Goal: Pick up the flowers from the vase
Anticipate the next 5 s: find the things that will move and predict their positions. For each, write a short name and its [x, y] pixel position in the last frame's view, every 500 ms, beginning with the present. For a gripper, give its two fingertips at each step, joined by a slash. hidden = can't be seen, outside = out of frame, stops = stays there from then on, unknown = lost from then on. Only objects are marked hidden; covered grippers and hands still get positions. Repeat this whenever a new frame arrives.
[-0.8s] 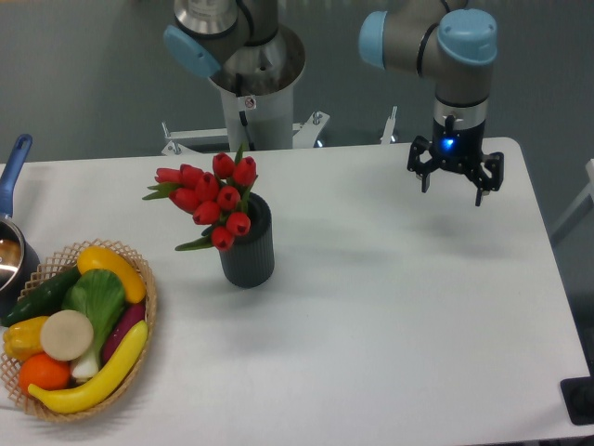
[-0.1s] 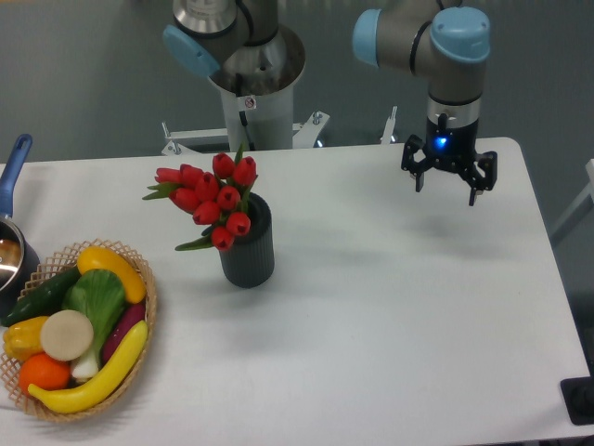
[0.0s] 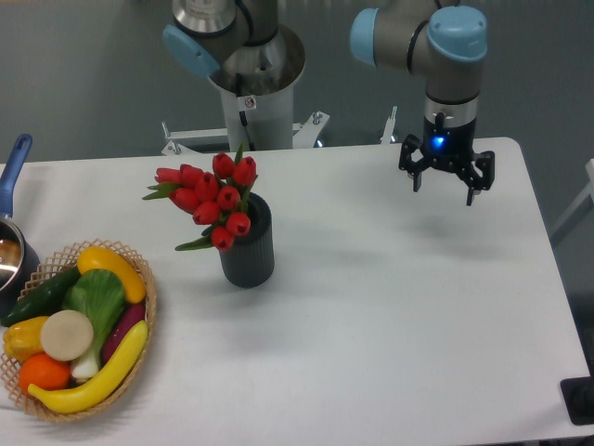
red tulip bouquet: [213, 203] [213, 203] [213, 203] [213, 203] [213, 203] [213, 203] [213, 203] [213, 203] [213, 199] [212, 192] [212, 184]
gripper: [465, 202]/[417, 189] [436, 208]/[388, 194] [387, 210]/[338, 193] [339, 197]/[289, 178] [308, 197]/[261, 173] [278, 203]/[234, 176] [260, 219]/[219, 188] [252, 226]/[215, 195] [237, 223]/[222, 210] [233, 217]/[220, 206] [232, 205]/[217, 194]

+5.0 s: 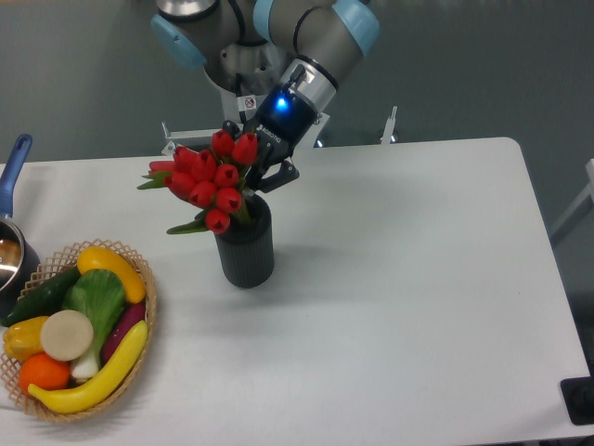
red tulip bouquet: [212, 184] [221, 169] [234, 155] [258, 139] [288, 128] [333, 131] [382, 140] [433, 168] [452, 190] [462, 210] [463, 209]
gripper: [232, 205]/[217, 194] [234, 191]/[217, 178] [246, 180]/[226, 167] [257, 172]/[236, 158] [289, 153]/[266, 139] [329, 146]/[305, 133] [372, 165]/[348, 153] [437, 185]/[413, 182] [458, 191]/[434, 191] [473, 195]/[451, 195] [480, 190]/[459, 189]

